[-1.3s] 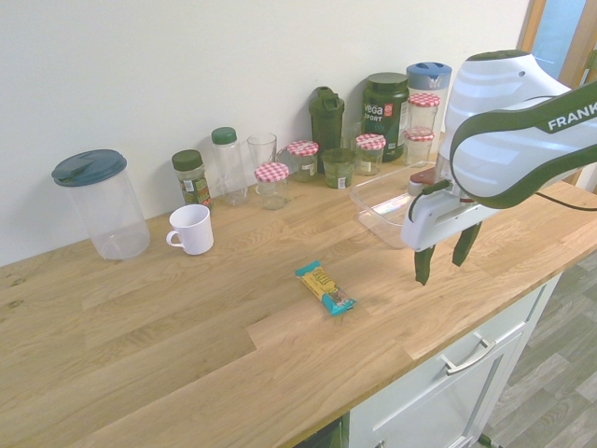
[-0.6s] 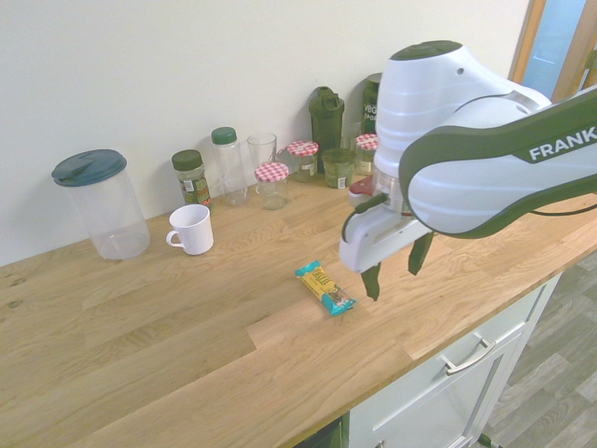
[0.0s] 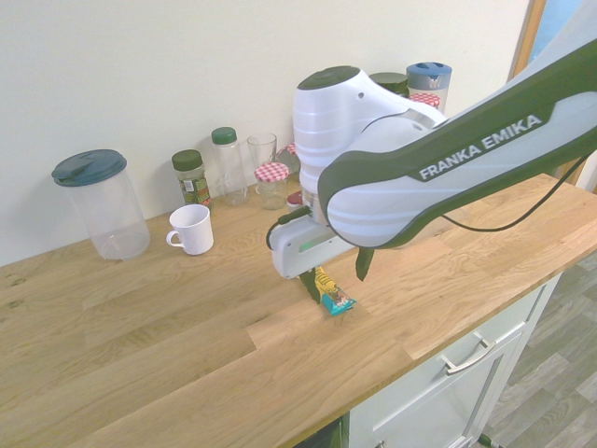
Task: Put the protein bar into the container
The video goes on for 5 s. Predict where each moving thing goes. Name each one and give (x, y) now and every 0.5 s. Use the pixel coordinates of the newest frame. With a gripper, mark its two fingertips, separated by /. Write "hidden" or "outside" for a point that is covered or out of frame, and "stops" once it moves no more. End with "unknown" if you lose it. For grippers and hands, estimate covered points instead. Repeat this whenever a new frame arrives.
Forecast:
yellow and teal protein bar: (325, 287) (325, 287) (325, 287) (325, 287) (325, 287) (327, 286) (330, 280) (342, 250) (375, 208) (414, 185) (420, 189)
robot gripper: (318, 303)/(361, 280) (306, 304)/(349, 284) (304, 301)/(345, 282) (305, 300)/(346, 281) (308, 300)/(346, 283) (317, 297)/(342, 284) (322, 291)/(340, 281) (334, 261)/(352, 250) (366, 217)/(386, 207) (404, 193)/(423, 186) (411, 197)/(429, 190)

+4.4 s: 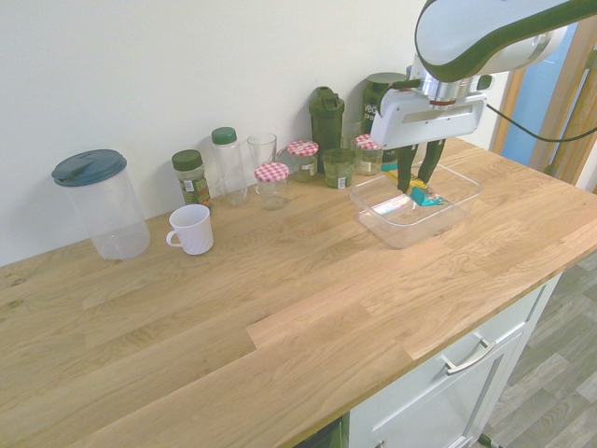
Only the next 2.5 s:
yellow and teal protein bar: (412, 184) (419, 188) (425, 192) (424, 196) (412, 207) (401, 217)
robot gripper: (403, 192)/(422, 185) (410, 196)/(428, 189) (416, 200)/(434, 193) (415, 204)/(431, 196) (411, 198)/(433, 191) (409, 192)/(436, 186)

